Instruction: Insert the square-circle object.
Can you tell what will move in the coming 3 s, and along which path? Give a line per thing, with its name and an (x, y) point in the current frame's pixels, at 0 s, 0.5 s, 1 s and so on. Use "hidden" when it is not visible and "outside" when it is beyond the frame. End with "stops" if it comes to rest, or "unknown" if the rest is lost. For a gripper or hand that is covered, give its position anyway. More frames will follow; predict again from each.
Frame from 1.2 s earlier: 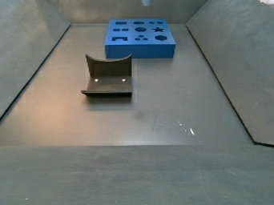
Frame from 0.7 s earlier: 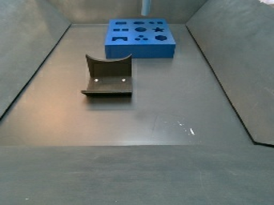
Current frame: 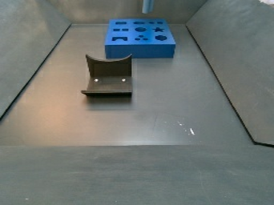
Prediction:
light blue square-circle peg: (148, 6) (151, 6) (153, 7) (155, 7) (157, 8) (158, 10) (158, 11)

